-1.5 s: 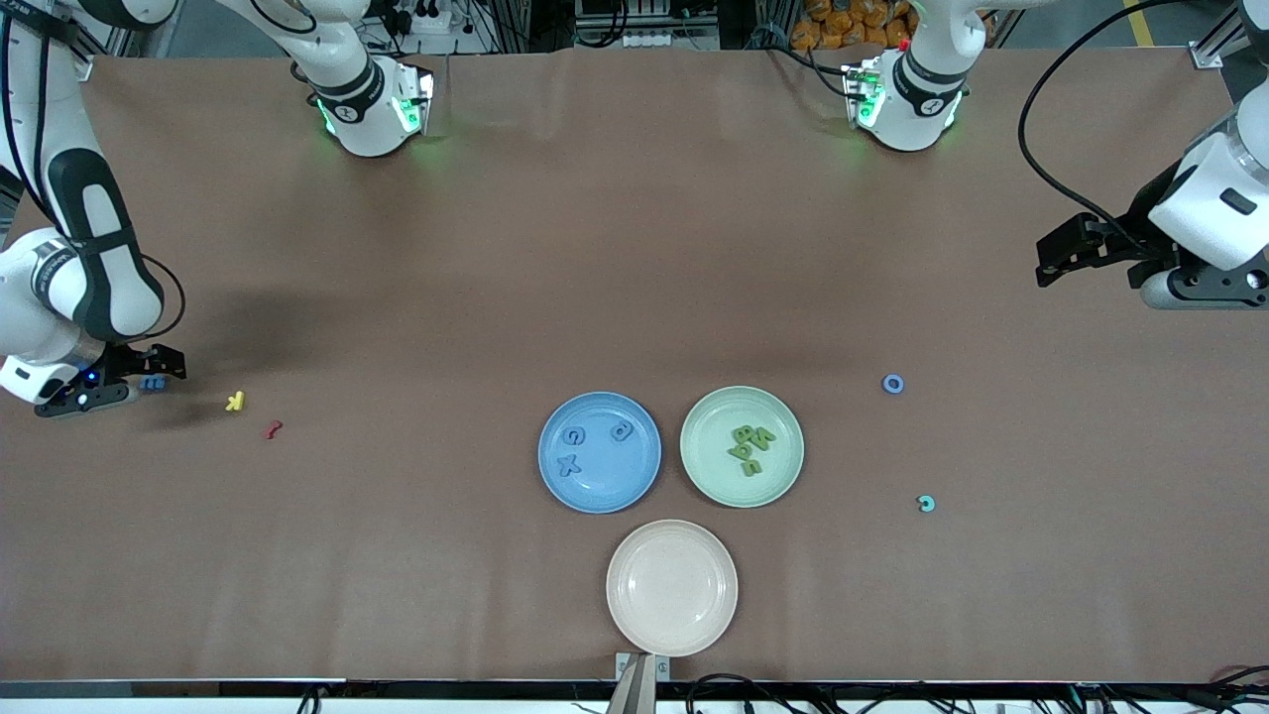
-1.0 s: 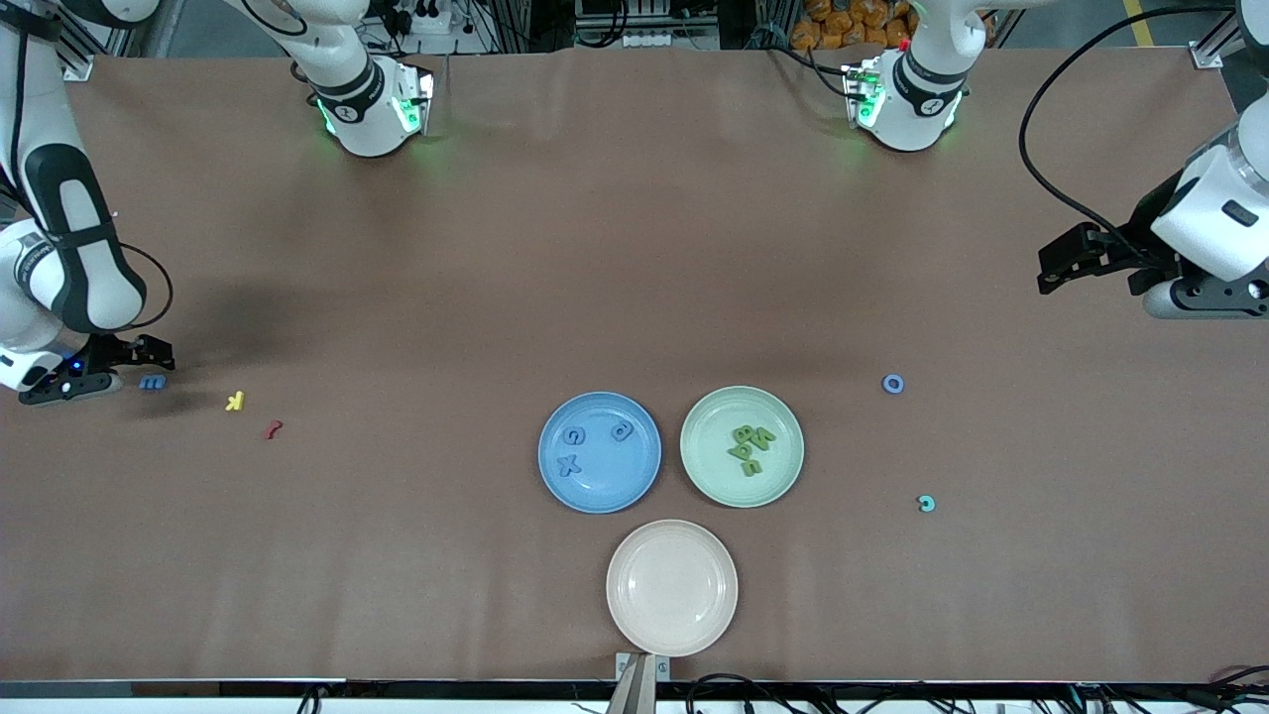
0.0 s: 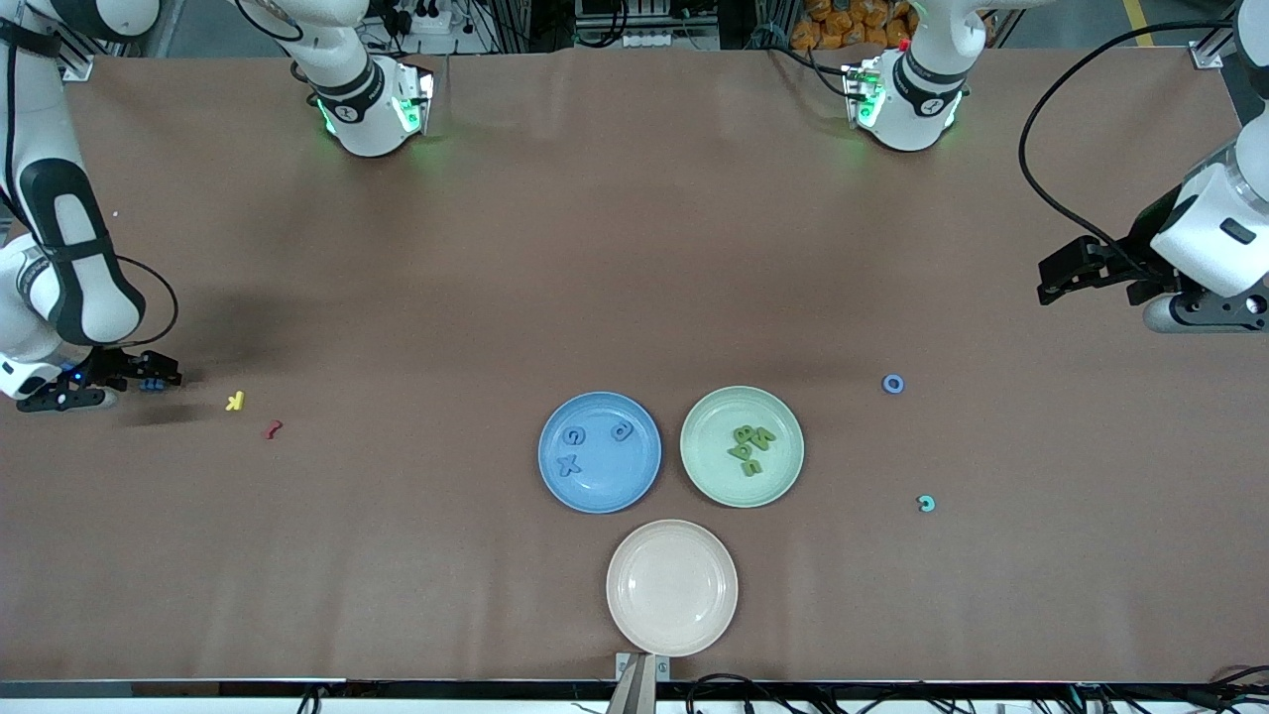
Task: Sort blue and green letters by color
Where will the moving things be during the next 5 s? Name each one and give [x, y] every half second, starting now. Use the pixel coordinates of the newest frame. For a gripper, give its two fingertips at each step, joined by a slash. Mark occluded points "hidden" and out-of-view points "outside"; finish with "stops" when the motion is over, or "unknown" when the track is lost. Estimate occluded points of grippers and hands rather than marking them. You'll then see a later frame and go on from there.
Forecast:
blue letter E: [153, 383] [167, 391] [182, 400] [196, 409] hidden hidden hidden [627, 464] stops
robot's right gripper: [125, 385]/[176, 380] [132, 384]/[174, 380] [143, 381]/[164, 379] [188, 407]/[208, 404] [271, 443]/[293, 444] [398, 437]/[418, 445] [503, 423]/[520, 436] [570, 434]/[586, 456] [563, 427]/[594, 467] [498, 429]/[538, 463] [410, 428]/[455, 456]

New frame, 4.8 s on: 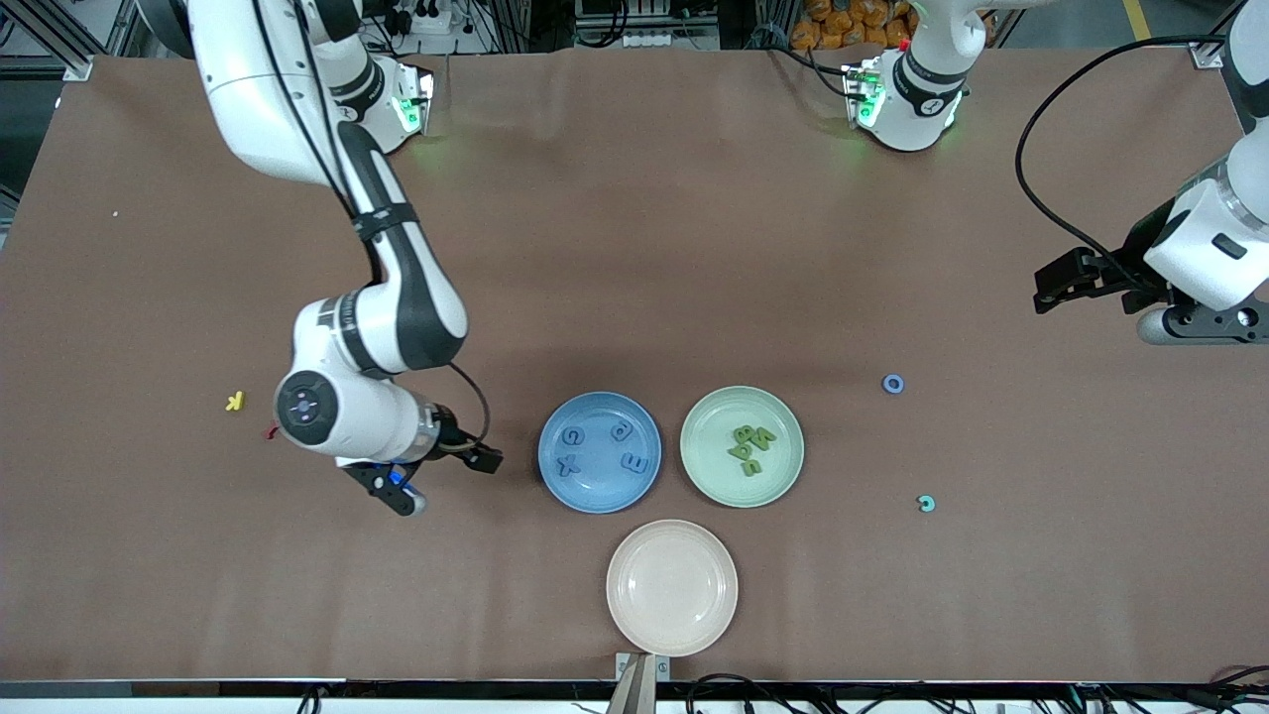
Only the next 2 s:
robot's right gripper: [452, 425]/[496, 456] [348, 426]/[393, 448] [253, 400]/[305, 415] [194, 353]/[257, 358] [91, 301]/[172, 304]

